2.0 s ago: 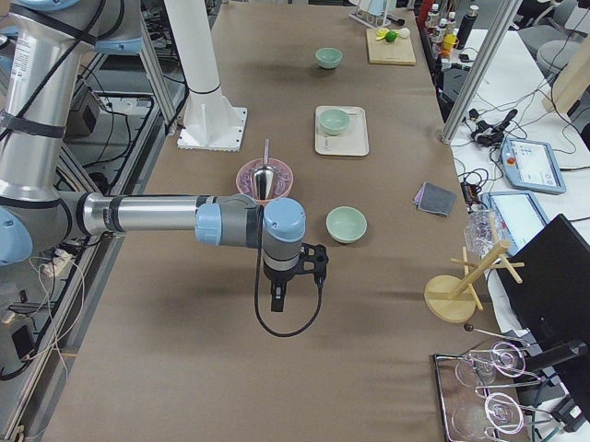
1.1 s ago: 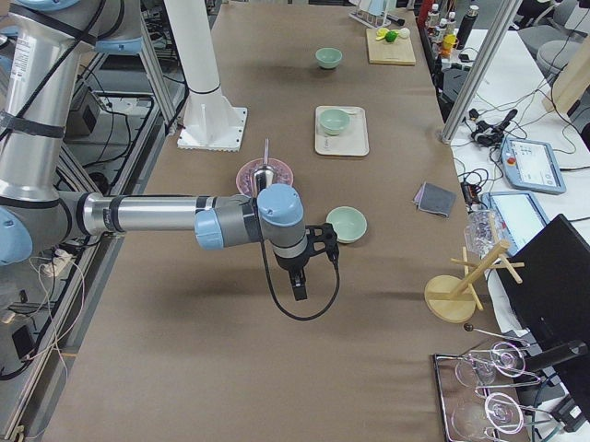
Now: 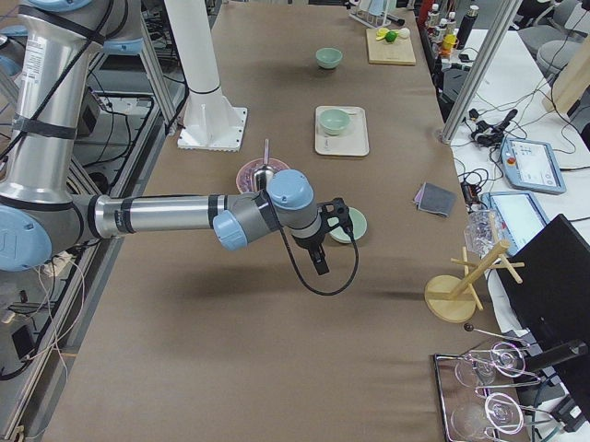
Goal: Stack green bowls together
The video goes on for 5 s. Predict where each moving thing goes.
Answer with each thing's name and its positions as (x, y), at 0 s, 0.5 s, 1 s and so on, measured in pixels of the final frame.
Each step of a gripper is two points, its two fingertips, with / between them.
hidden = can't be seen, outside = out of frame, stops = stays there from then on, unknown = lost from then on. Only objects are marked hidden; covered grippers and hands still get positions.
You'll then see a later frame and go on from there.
green bowl: (328, 58) (328, 58) (328, 58) (328, 58) (329, 58) (329, 60) (331, 74) (333, 87) (335, 101) (334, 106) (333, 112)
robot's left gripper: (355, 1)/(347, 9) (348, 31)/(345, 38) (342, 41)/(339, 48) (334, 49)/(331, 53) (331, 52)/(330, 54) (332, 52)/(332, 53) (341, 56)/(341, 56) (342, 76)/(342, 76) (336, 93)/(335, 94) (332, 103)/(332, 104) (334, 107)/(334, 108)
robot's right gripper: (314, 241)/(324, 269) (314, 243)/(319, 270) (314, 246)/(318, 272) (313, 246)/(318, 273) (313, 246)/(318, 273) (313, 246)/(318, 273) (313, 249)/(318, 276) stops

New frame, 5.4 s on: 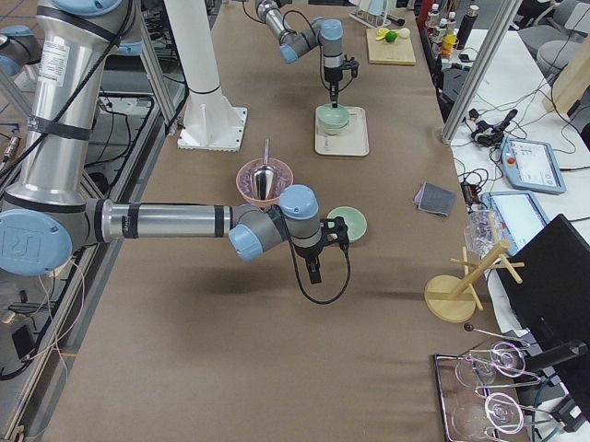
robot's left gripper: (334, 108)/(334, 108) (336, 107)/(336, 108) (336, 108)/(336, 109) (337, 111)/(337, 111) (337, 109)/(337, 111) (343, 92)/(340, 101) (359, 48)/(353, 56) (353, 18)/(346, 25) (346, 14)/(340, 22) stops
robot's right gripper: (312, 252)/(317, 279) (312, 252)/(317, 279) (312, 252)/(317, 279) (312, 252)/(317, 279) (312, 252)/(317, 279) (313, 251)/(318, 278) (322, 246)/(327, 272) (334, 238)/(337, 263) (341, 229)/(343, 251) (346, 228)/(348, 246) (346, 232)/(347, 243)

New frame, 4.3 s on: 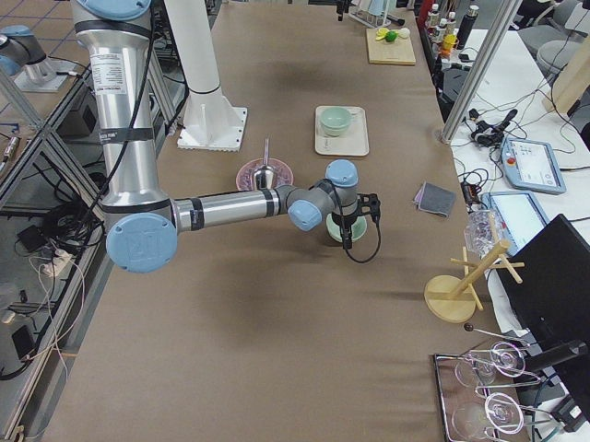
green bowl: (346, 225) (346, 225) (346, 225) (346, 225) (345, 224) (344, 218) (343, 183) (342, 149) (341, 116) stops
robot's left gripper: (344, 14)/(338, 22) (342, 14)/(337, 22) (342, 15)/(336, 22) (342, 15)/(337, 22) (342, 15)/(337, 22) (342, 15)/(337, 22) (341, 10)/(336, 18) outside outside stops
robot's right gripper: (345, 228)/(347, 248) (346, 231)/(348, 244) (345, 234)/(346, 242) (344, 236)/(345, 244) (344, 239)/(345, 243) (345, 238)/(346, 239) (351, 211)/(351, 212) (348, 159)/(347, 160) (337, 126)/(336, 126) (334, 119)/(334, 119) (330, 121)/(329, 122)

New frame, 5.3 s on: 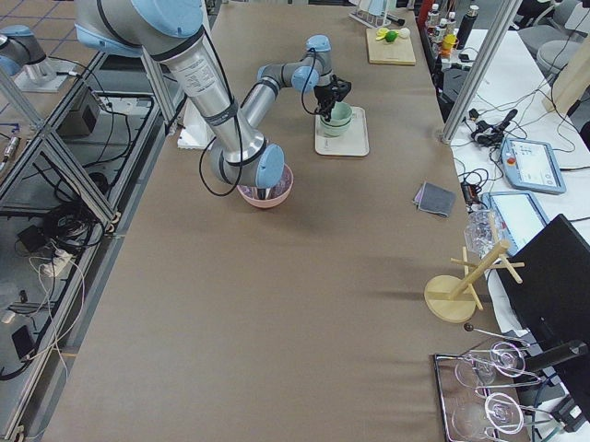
robot's right gripper: (328, 121)/(328, 122) (328, 123)/(328, 123) (328, 124)/(328, 124) (327, 124)/(327, 124) (328, 125)/(327, 125) (330, 125)/(329, 126) (330, 124)/(329, 126) (338, 120)/(333, 134) (347, 135)/(347, 152) (340, 189)/(344, 209) (312, 253)/(319, 280)

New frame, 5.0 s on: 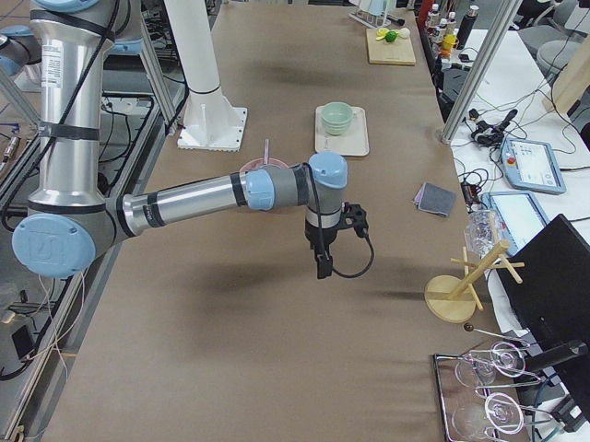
robot's right gripper: (314, 250)/(321, 277) (279, 305)/(281, 340) (267, 319)/(266, 355) (285, 300)/(288, 335) (299, 286)/(303, 318) stops

